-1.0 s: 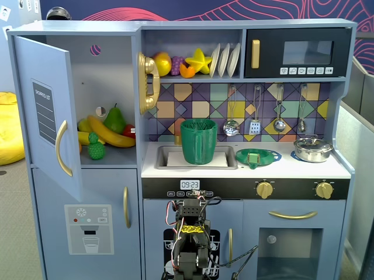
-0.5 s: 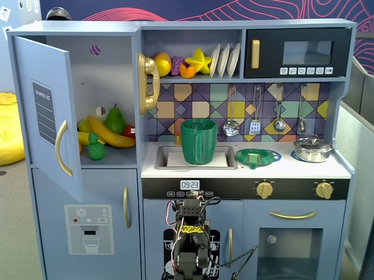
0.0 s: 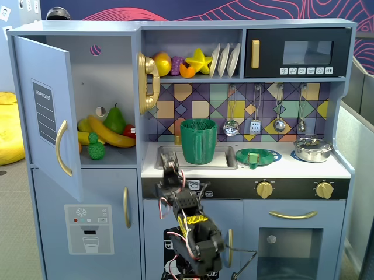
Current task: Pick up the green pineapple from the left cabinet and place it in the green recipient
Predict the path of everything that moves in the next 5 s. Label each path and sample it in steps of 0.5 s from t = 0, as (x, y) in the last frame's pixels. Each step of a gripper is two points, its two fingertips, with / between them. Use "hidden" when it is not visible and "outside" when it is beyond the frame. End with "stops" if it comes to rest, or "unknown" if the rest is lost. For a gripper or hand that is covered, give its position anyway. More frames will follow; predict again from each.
green toy pineapple: (96, 148) (96, 148) (96, 148) (96, 148) (96, 148) (92, 147) (106, 135) (146, 118) hidden hidden hidden
gripper: (161, 176)/(170, 173) (124, 152)/(139, 147) (107, 145)/(122, 140) (104, 143)/(118, 138) (104, 138)/(118, 134) (91, 139)/(98, 136) (102, 128)/(106, 125) (143, 108)/(148, 106) (192, 107)/(197, 106) (198, 109)/(204, 108) (198, 105)/(213, 104)

